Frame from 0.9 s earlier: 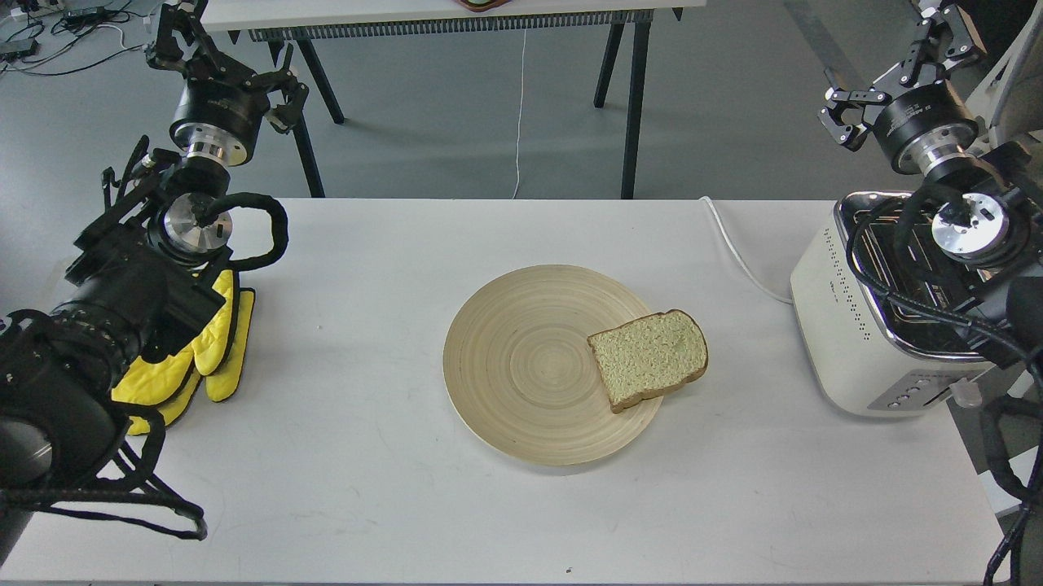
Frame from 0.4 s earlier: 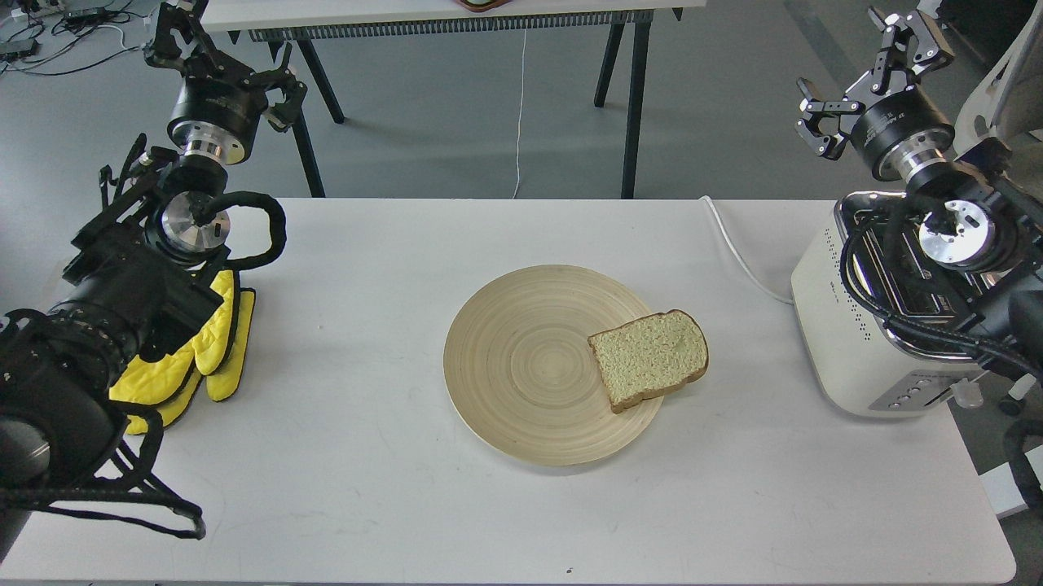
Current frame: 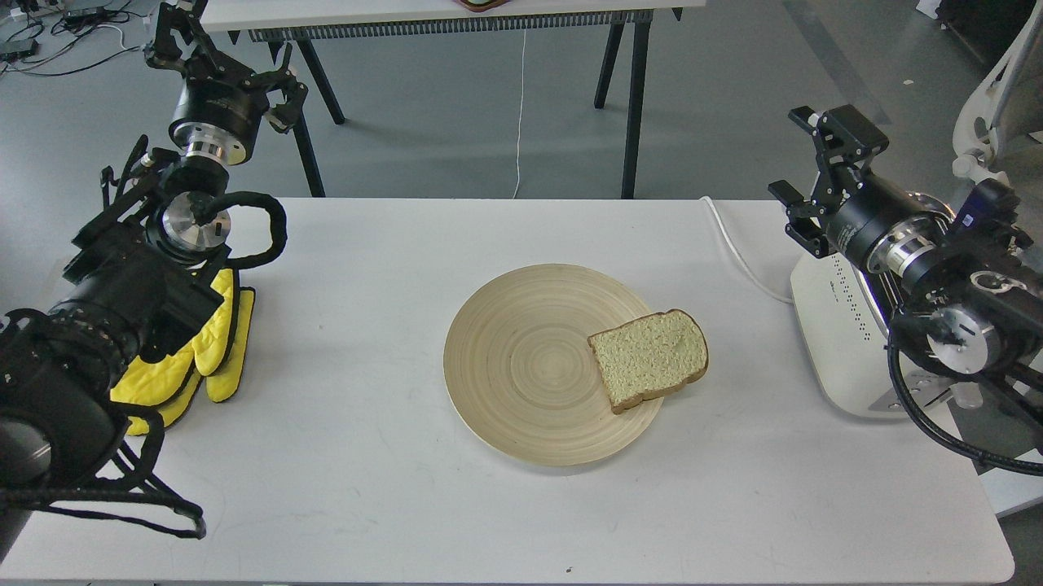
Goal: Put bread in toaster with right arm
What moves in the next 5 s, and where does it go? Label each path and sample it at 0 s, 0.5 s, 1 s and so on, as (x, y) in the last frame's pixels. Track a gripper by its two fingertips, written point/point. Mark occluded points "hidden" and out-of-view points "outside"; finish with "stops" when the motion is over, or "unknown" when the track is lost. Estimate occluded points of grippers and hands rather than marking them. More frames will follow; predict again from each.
slice of bread: (649, 358) (649, 358) (649, 358) (643, 353) (675, 304) (849, 182) (917, 219) (949, 239) (921, 263) (903, 275) (900, 277)
robot's right gripper: (792, 131)/(777, 194) (736, 299)/(753, 333) (694, 331)/(709, 351) (691, 329)/(694, 333) (716, 251)/(717, 252) (968, 123)/(969, 124) (1002, 185)/(1004, 185) (1018, 185)/(1020, 186) (971, 200)/(1010, 210) (919, 83)/(954, 119) outside/(842, 67)

